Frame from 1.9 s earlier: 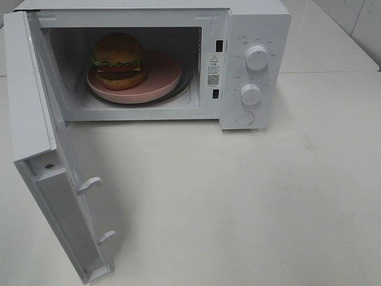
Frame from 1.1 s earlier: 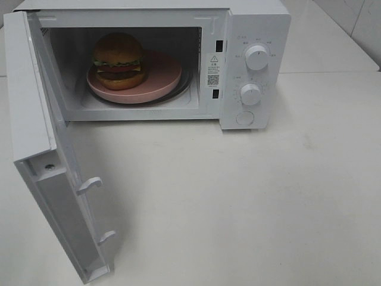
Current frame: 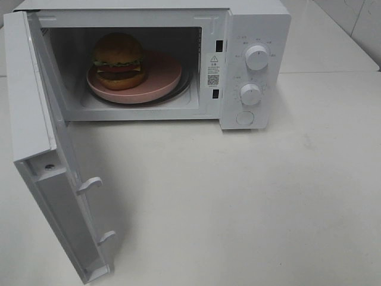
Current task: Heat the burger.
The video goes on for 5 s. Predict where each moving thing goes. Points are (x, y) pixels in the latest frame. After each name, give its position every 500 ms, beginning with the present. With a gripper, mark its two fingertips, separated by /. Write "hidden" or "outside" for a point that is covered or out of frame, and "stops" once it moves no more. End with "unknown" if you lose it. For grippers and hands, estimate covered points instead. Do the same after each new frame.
white microwave door: (52, 142) (52, 142) (52, 142) (52, 142) (52, 142) (52, 142) (52, 142) (83, 127) (118, 99) (127, 80) (127, 75)
left gripper: outside outside outside outside outside outside (7, 91)/(0, 89) (36, 93)/(7, 91) (76, 88)/(28, 84) (119, 73)/(69, 66) (154, 58)/(105, 51)

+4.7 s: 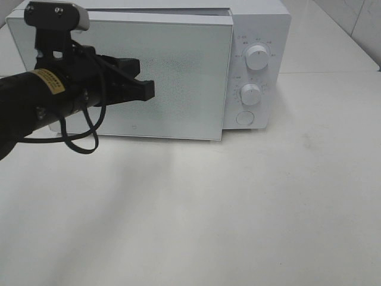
left gripper: (139, 66)/(89, 57) (164, 53)/(116, 48) (189, 46)/(142, 43) (203, 50)/(157, 46) (201, 69)/(152, 63) (199, 114)/(141, 102) (139, 148)/(80, 131) (59, 127)/(0, 119) outside outside outside

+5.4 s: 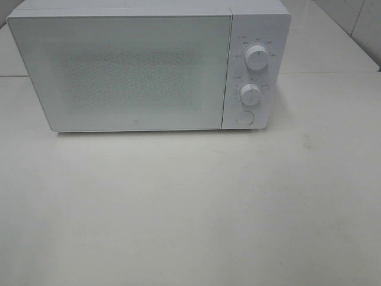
right gripper: outside outside outside outside outside outside (353, 46)/(380, 48) (332, 66)/(370, 68) (305, 90)/(358, 93) (268, 95)/(326, 98) (238, 92)/(295, 95)

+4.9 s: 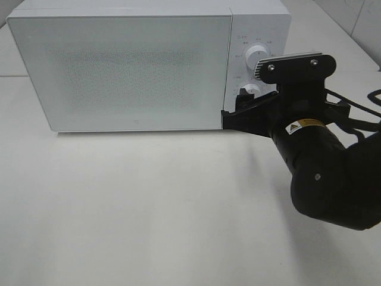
right gripper: (242, 92)/(299, 95) (225, 93)/(279, 95) (225, 89)/(275, 91) (225, 91)/(274, 92) (239, 92)/(263, 94) (240, 91)/(261, 97) (244, 86)/(257, 102) (252, 84)/(248, 104) (252, 84)/(248, 104) (252, 83)/(248, 108) (248, 77)/(252, 122)

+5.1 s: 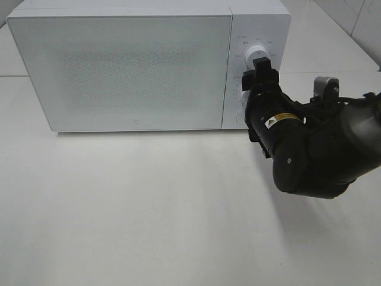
right gripper: (247, 76)/(253, 125) (227, 91)/(221, 127) (243, 130)/(256, 157) (268, 175)/(308, 194) outside outside outside outside outside outside outside

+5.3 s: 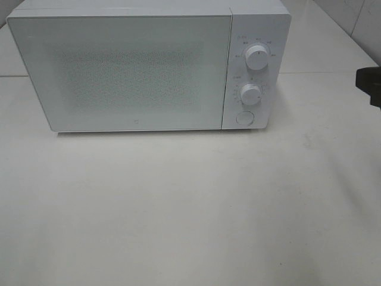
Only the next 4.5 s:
right gripper: (358, 75)/(380, 77) (335, 80)/(380, 83) (315, 104)/(370, 106) (280, 106)/(336, 110) (249, 106)/(306, 110) (242, 106)/(295, 116) (254, 104)/(286, 136) (257, 117)/(266, 135) (258, 130)/(261, 143) (253, 128)/(255, 138)

